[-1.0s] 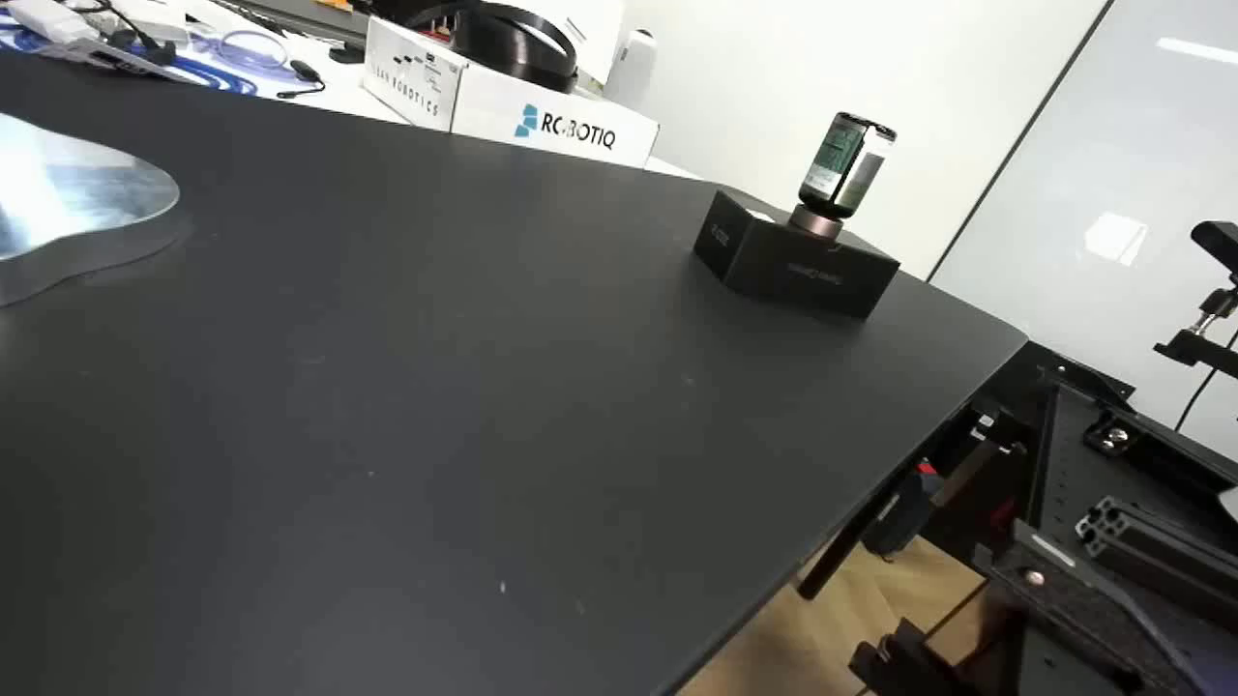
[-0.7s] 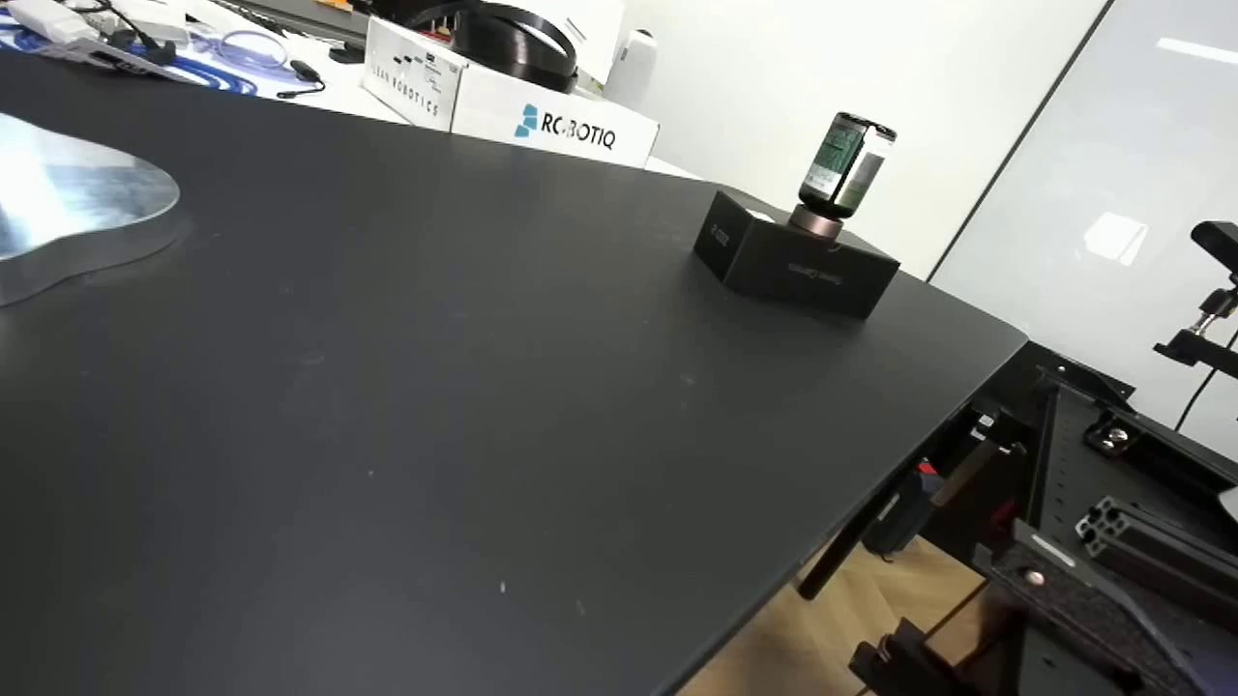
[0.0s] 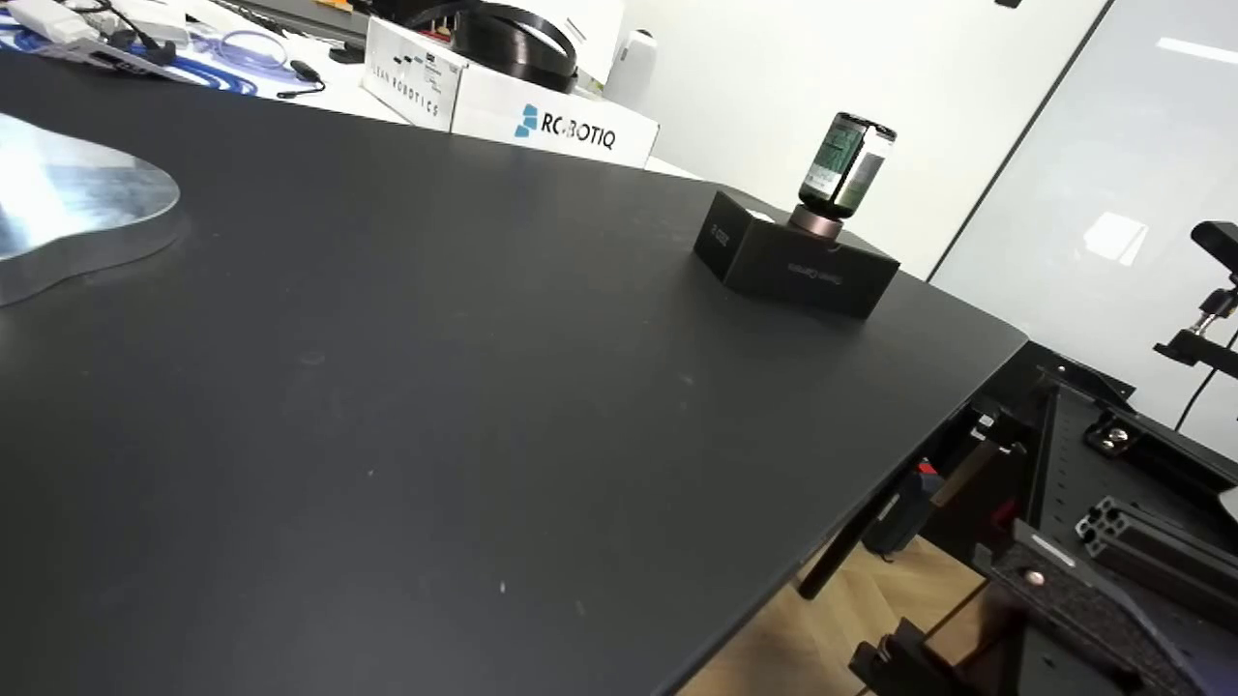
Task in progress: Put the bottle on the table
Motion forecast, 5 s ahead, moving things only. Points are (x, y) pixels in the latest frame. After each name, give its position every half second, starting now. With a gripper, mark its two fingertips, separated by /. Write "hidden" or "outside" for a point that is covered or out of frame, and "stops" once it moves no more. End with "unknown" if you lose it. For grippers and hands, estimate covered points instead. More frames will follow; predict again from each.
dark green bottle with copper cap: (841, 174) (841, 174) (841, 174) (841, 168) (841, 163) (835, 157) (805, 152) (784, 164) (772, 180) (763, 198) (755, 208)
gripper: (1002, 2)/outside (952, 42)/(895, 11) (915, 97)/(854, 67) (896, 144)/(834, 120) (881, 160)/(836, 147) (872, 138)/(832, 125) (836, 140)/(799, 130) (813, 137)/(776, 126) (802, 157)/(765, 148) (794, 174)/(757, 167) (786, 183)/(749, 175)

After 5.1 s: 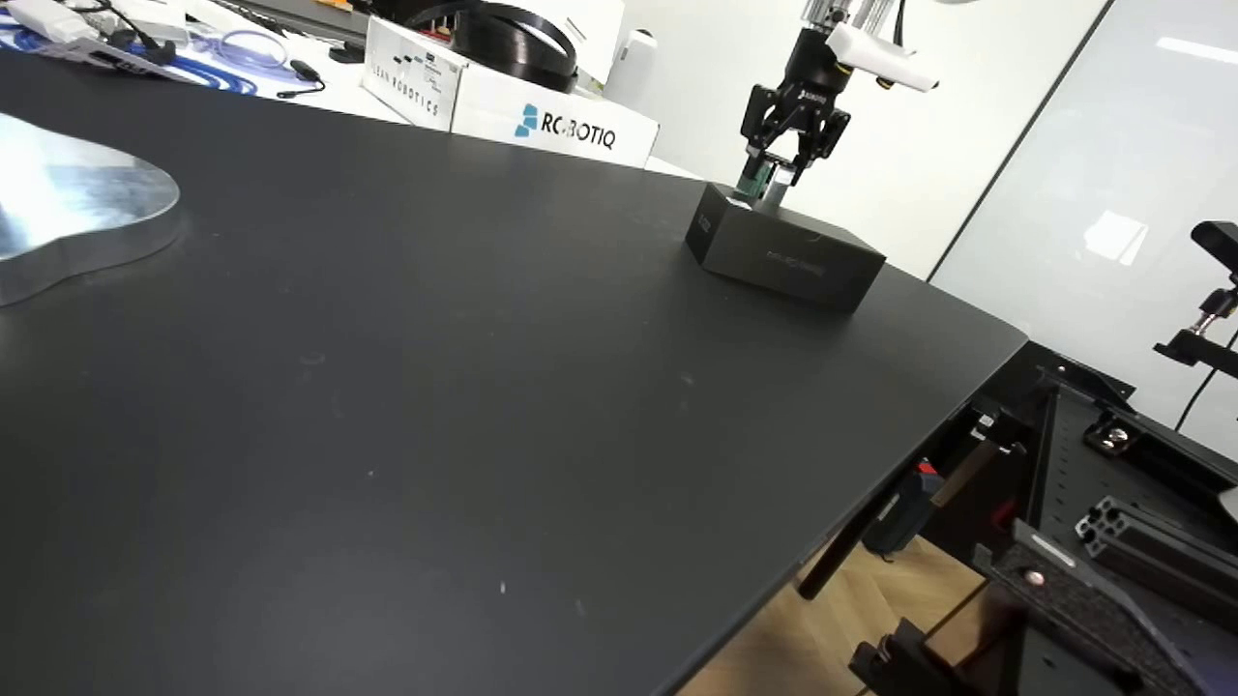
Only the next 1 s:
gripper: (786, 184)/(749, 177) (791, 182)/(748, 173) (825, 94)/(775, 74)

